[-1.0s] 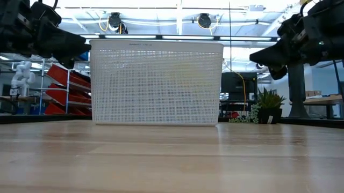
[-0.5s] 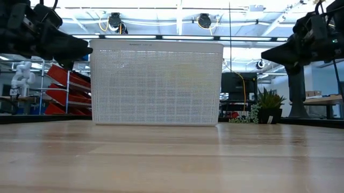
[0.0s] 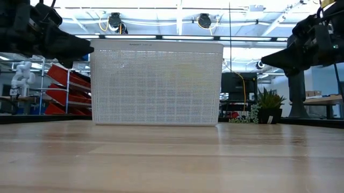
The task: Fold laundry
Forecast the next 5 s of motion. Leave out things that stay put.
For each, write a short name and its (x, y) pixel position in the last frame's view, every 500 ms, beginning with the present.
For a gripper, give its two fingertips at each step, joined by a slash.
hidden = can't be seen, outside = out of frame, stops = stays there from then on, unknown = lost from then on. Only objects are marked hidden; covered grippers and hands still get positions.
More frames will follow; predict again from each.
robot's left gripper: (93, 45)/(89, 40) (92, 59)/(89, 55) stops

